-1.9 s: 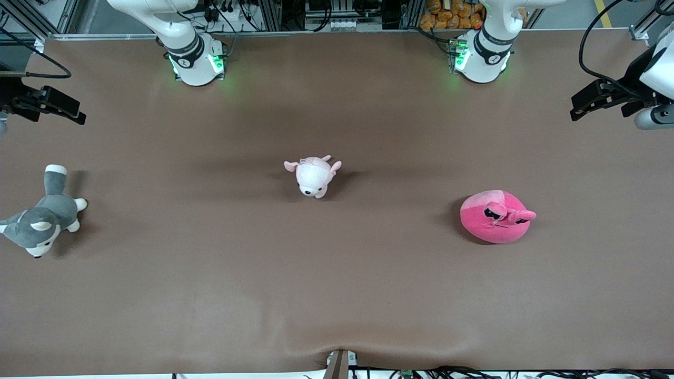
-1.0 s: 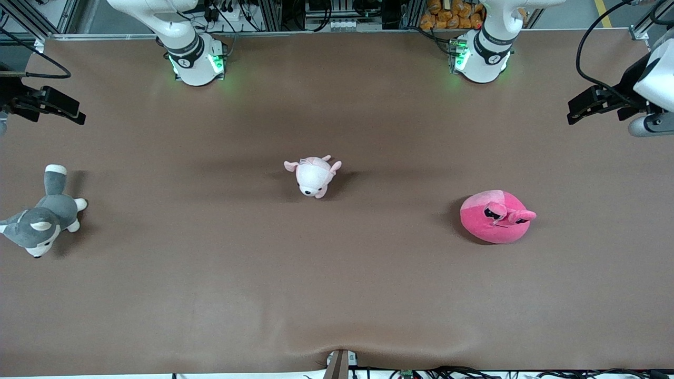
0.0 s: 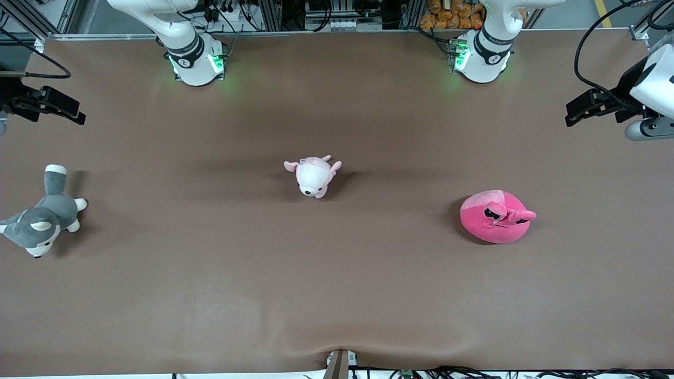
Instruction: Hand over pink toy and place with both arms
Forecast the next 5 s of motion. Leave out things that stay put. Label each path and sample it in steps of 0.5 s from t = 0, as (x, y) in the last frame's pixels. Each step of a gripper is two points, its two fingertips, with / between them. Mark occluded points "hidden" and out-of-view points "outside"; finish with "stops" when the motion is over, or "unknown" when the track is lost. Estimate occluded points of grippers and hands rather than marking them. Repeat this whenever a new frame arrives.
robot's left gripper: (571, 125)/(618, 120) (570, 125)/(617, 121) (570, 126)/(617, 121) (570, 126)/(617, 121) (568, 135)/(610, 122) (556, 161)/(591, 140) (548, 193)/(571, 168) (527, 208)/(543, 179) (530, 215)/(542, 187) (526, 218)/(535, 193) (523, 210)/(526, 202)
robot's right gripper: (40, 118)/(82, 120) (40, 118)/(82, 120) (40, 118)/(82, 120) (40, 118)/(82, 121) (39, 120)/(81, 123) (40, 121)/(82, 123) (41, 125)/(84, 127) (45, 126)/(88, 128) (44, 126)/(87, 128) (45, 126)/(88, 128) (59, 136)/(100, 137)

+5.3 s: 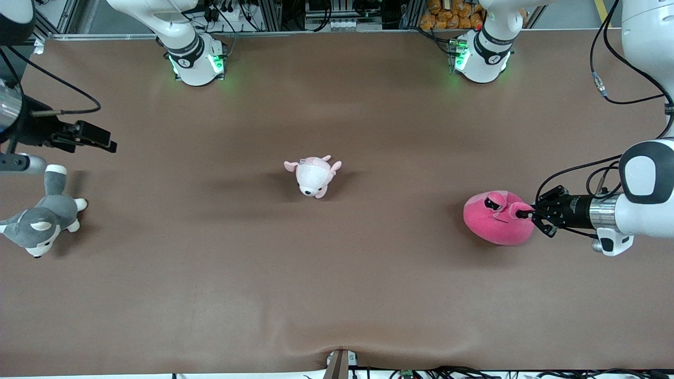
bright pink plush toy: (499, 218) (477, 199) (422, 190) (364, 177) (307, 170) (279, 171) (274, 173) (270, 166) (270, 164) (271, 166) (242, 177)
robot's left gripper: (524, 211)/(526, 207) (502, 194)/(503, 190) (439, 168)/(440, 164) (357, 155)/(357, 151) (313, 152)/(312, 148) (281, 154)/(281, 150) (274, 153)/(273, 149) (264, 141)/(263, 136) (265, 140)/(263, 136) (266, 141)/(265, 137) (274, 153)/(269, 134)
robot's right gripper: (77, 149)/(114, 149) (98, 163)/(133, 162) (119, 160)/(155, 157) (157, 156)/(190, 153) (189, 144)/(216, 144) (208, 145)/(231, 148) (220, 152)/(242, 152) (227, 152)/(250, 149) (230, 150)/(252, 146) (241, 147)/(247, 146) (226, 153)/(230, 153)

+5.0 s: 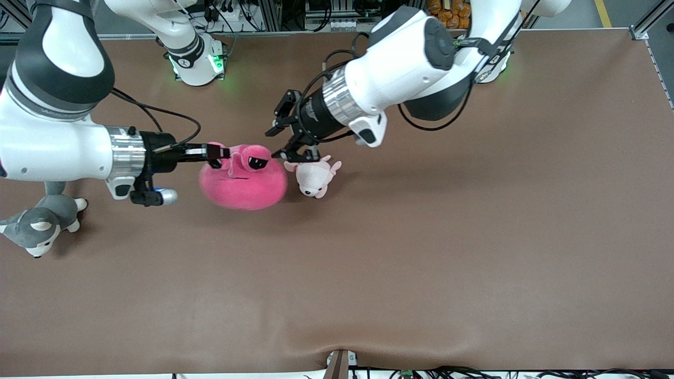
bright pink plush toy: (243, 177) (200, 182) (169, 187) (162, 190) stops
robot's left gripper: (273, 153)/(268, 134) (317, 160)/(309, 117) (370, 161)/(376, 123) (434, 177)/(450, 144) (466, 172)/(495, 148) (494, 160)/(532, 142) (524, 156)/(566, 143) (532, 156)/(575, 147) (545, 149)/(589, 140) (538, 116)/(582, 109) (543, 105)/(588, 97)
robot's right gripper: (227, 153)/(230, 153) (178, 160)/(180, 160) (149, 173)/(151, 174) (143, 177)/(145, 178) (140, 178)/(141, 178) (143, 172)/(145, 172) (134, 177)/(142, 173) (115, 191)/(135, 181) (87, 195)/(118, 184) (75, 167)/(110, 164) (59, 139)/(96, 139)

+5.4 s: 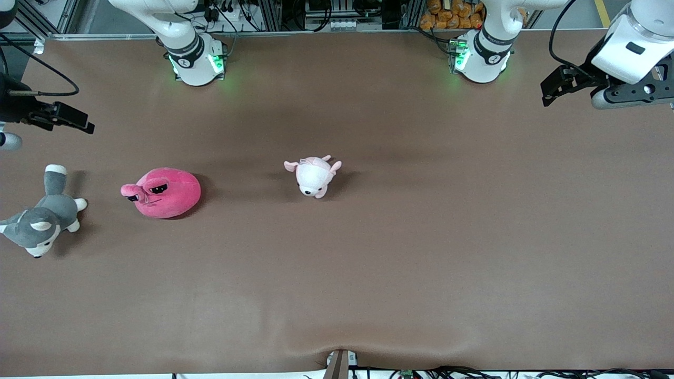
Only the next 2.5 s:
robot's left gripper: (548, 105)/(593, 100) (549, 105)/(594, 100) (546, 105)/(591, 100) (550, 105)/(595, 100) (554, 109)/(600, 106) (563, 107)/(609, 103)
robot's right gripper: (54, 127)/(92, 129) (54, 121)/(92, 125) (53, 121)/(91, 125) (53, 121)/(91, 125) (42, 119)/(82, 124) (38, 119)/(78, 124)

